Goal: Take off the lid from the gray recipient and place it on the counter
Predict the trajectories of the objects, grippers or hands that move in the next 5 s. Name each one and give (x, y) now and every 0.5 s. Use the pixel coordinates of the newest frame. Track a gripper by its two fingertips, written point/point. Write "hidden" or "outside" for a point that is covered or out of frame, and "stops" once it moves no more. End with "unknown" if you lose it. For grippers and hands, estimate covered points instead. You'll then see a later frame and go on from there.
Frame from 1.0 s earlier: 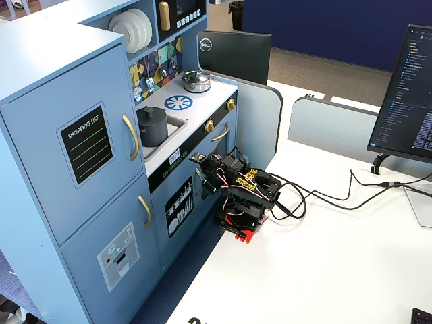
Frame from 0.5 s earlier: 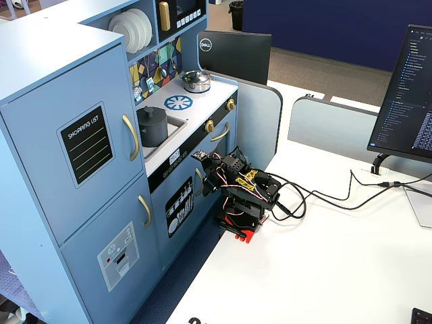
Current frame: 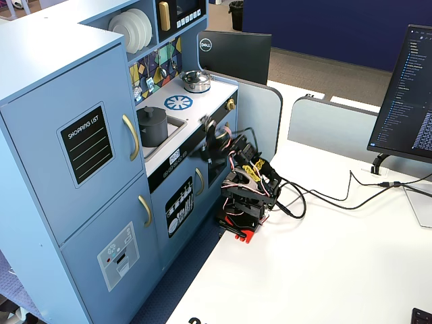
gray lid with knob: (151, 115) (151, 115) (151, 115) (151, 115) (151, 115) (153, 108) (169, 93) (188, 94) (187, 104) stops
black robot gripper: (188, 156)/(192, 153) (163, 111)/(171, 107) (150, 113)/(161, 106) (143, 116)/(153, 108) (141, 116)/(148, 110) (145, 107)/(150, 102) (164, 91)/(168, 88) (184, 91)/(189, 89) (183, 102)/(188, 99) (181, 104)/(189, 100) (177, 98)/(191, 95)

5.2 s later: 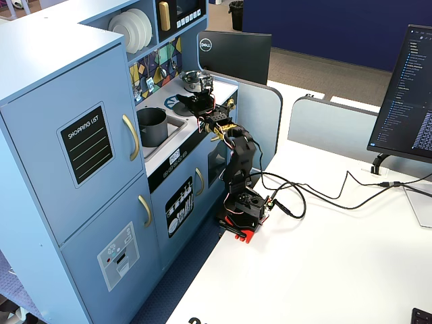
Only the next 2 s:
black robot gripper: (175, 96)/(192, 92) (201, 144)/(205, 142) (195, 193)/(200, 194) (202, 199)/(203, 197) (202, 199)/(203, 197)

